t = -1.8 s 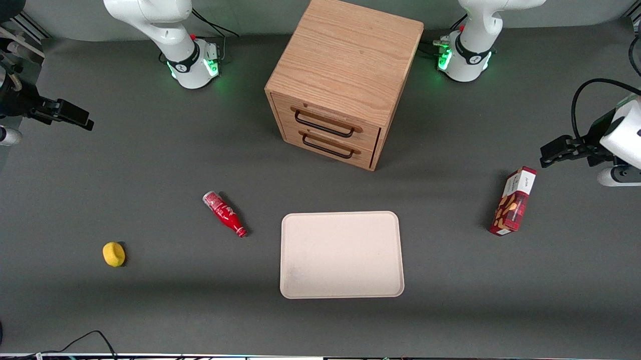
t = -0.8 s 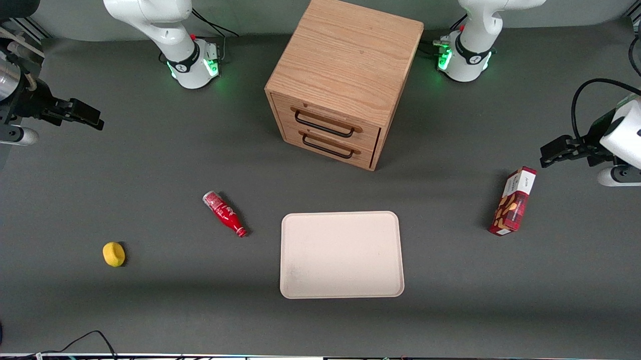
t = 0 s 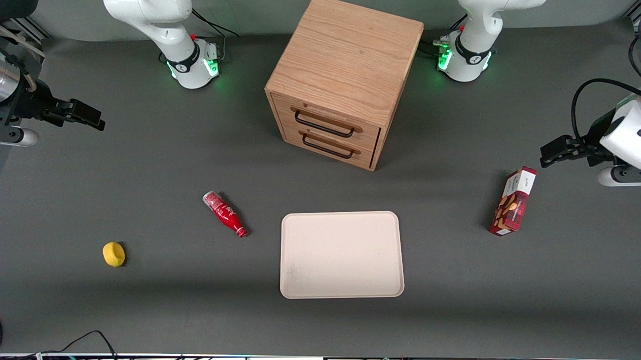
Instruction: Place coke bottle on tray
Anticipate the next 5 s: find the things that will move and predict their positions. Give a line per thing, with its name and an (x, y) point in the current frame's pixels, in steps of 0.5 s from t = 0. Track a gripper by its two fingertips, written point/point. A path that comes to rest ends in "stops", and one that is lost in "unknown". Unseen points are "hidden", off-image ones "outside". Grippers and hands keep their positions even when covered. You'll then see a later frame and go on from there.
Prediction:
red coke bottle: (223, 213) (223, 213) (223, 213) (223, 213) (223, 213) (223, 213) (223, 214) (223, 215) (218, 215) (209, 214) (202, 213)
gripper: (65, 124)/(103, 127) (79, 121)/(118, 122) (85, 123)/(125, 121) (135, 163)/(171, 148) (185, 205)/(212, 190) (206, 214)/(229, 200) (209, 218)/(232, 205) (211, 221)/(233, 209) (216, 219)/(230, 211) (206, 219)/(221, 211) (192, 210)/(210, 204)

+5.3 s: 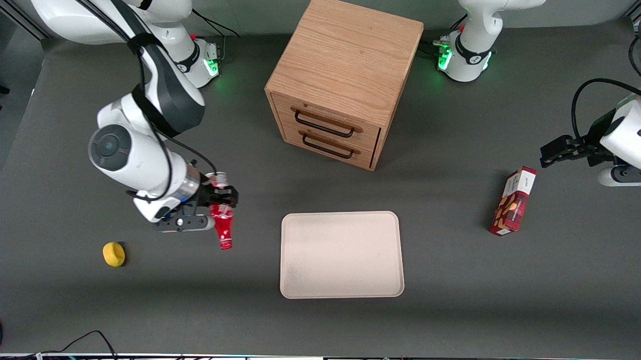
red coke bottle: (221, 209) (266, 221) (282, 234) (284, 239) (286, 244) (288, 248) (290, 251) (291, 254) stops
gripper: (213, 206)/(233, 204) (262, 216)/(279, 219) (278, 229)/(294, 231) (280, 235)/(296, 237) (282, 238)/(298, 241) (285, 246)/(300, 249) (288, 250)/(303, 252) (289, 250)/(304, 252) (286, 250)/(304, 253) stops

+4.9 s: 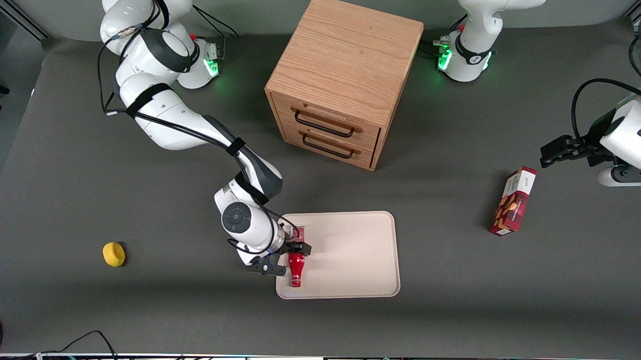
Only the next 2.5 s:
gripper: (281, 251)/(306, 254) (279, 252)/(305, 255) (275, 250)/(303, 252) (236, 227)/(270, 229) (168, 178)/(209, 182) (96, 144)/(136, 148)

